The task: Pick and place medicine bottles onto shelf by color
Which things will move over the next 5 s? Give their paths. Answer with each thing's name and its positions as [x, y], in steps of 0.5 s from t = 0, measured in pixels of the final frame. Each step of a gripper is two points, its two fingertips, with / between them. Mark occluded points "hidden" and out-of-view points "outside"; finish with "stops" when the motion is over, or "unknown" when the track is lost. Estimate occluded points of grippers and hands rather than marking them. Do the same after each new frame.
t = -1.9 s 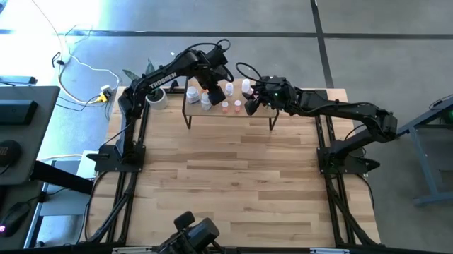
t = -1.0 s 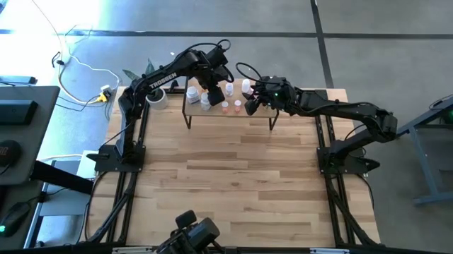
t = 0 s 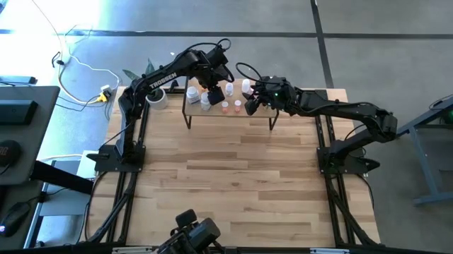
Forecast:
white medicine bottle: hidden hidden hidden hidden hidden hidden hidden [228, 39] [236, 26] [254, 31] [260, 32]
robot's left gripper: [215, 87]/[218, 94] [216, 89]/[219, 97] [215, 89]/[218, 96] [216, 91]/[219, 98] [216, 93]/[218, 98] [217, 78]/[220, 84] [216, 68]/[219, 73] [228, 39]/[231, 43] [237, 15]/[239, 17] [256, 21]/[258, 22] [260, 22]/[262, 23]
robot's right gripper: [243, 93]/[250, 87] [243, 93]/[250, 87] [243, 94]/[250, 87] [243, 94]/[250, 87] [243, 94]/[250, 87] [242, 93]/[250, 87] [239, 91]/[246, 84] [236, 78]/[243, 67] [241, 62]/[251, 50] [247, 57]/[258, 47] [254, 51]/[267, 42]

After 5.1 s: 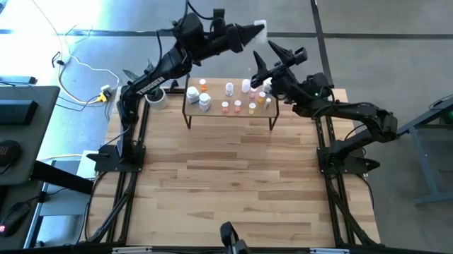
white medicine bottle: [260, 32] [265, 36] [268, 37] [268, 36] [267, 35] [268, 37] [268, 37] [268, 37] [269, 37] [275, 35] [256, 49]
robot's left gripper: [262, 24]/[264, 25] [268, 30]/[270, 30] [269, 30]/[271, 30] [269, 29]/[271, 30] [266, 28]/[270, 31] [267, 30]/[269, 32] [268, 31]/[270, 32] [268, 31]/[270, 33] [268, 31]/[271, 36] [262, 32]/[266, 39] [239, 39]/[244, 48]
robot's right gripper: [255, 50]/[268, 41] [259, 46]/[273, 38] [263, 42]/[273, 37] [264, 42]/[273, 37] [263, 42]/[271, 37] [261, 46]/[272, 39] [263, 44]/[275, 38] [265, 43]/[273, 39] [266, 42]/[274, 38] [272, 39]/[279, 36] [255, 53]/[261, 48]

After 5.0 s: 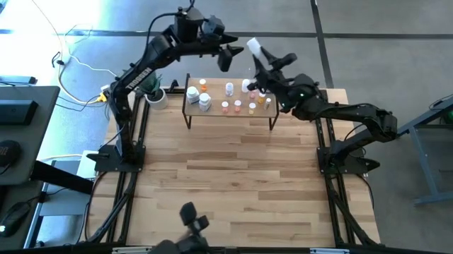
white medicine bottle: [256, 49] [248, 52] [240, 55] [238, 64] [238, 78] [242, 89] [245, 97] stops
robot's left gripper: [239, 39]/[244, 48] [222, 40]/[227, 50] [207, 53]/[212, 63] [205, 69]/[210, 79] [206, 78]/[211, 88] [204, 78]/[209, 88] [192, 76]/[197, 86] stops
robot's right gripper: [255, 53]/[261, 48] [243, 67]/[247, 61] [241, 60]/[243, 53] [233, 61]/[234, 54] [239, 80]/[239, 74] [245, 92]/[245, 87] [248, 100]/[248, 94] stops

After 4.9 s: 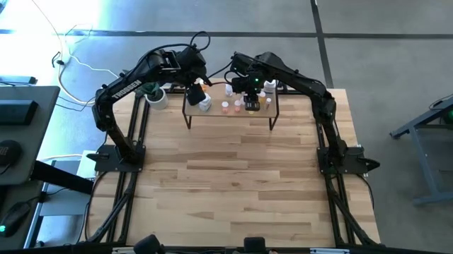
robot's left gripper: [193, 76]/[198, 87] [193, 77]/[198, 87] [193, 77]/[198, 87] [193, 79]/[198, 89] [198, 87]/[203, 97] [191, 111]/[195, 121] [182, 141]/[182, 151] [180, 153]/[177, 163] stops
robot's right gripper: [246, 103]/[246, 96] [247, 103]/[247, 97] [246, 103]/[246, 96] [245, 98]/[245, 91] [244, 101]/[245, 94] [241, 100]/[243, 94] [235, 86]/[237, 79] [244, 88]/[246, 81] [273, 90]/[276, 83] [282, 119]/[283, 112] [282, 143]/[282, 137]

